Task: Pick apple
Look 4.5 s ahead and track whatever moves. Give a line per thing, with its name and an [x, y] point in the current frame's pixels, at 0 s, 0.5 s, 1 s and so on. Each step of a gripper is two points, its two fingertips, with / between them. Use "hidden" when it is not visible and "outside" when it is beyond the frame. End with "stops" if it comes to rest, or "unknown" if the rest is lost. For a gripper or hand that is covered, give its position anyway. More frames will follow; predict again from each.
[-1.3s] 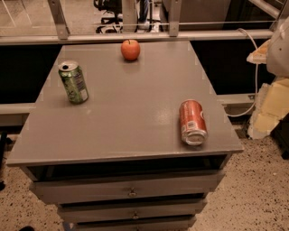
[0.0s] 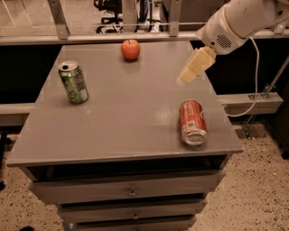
robot gripper: [180, 84]/[181, 80] [175, 82]/[176, 78] [156, 73]/[157, 69] [134, 64]/[134, 59] [121, 61]/[121, 57] [118, 59]/[119, 54] [118, 57]/[121, 51] [118, 56]/[124, 47] [122, 53]/[128, 42] [124, 52]/[129, 41]

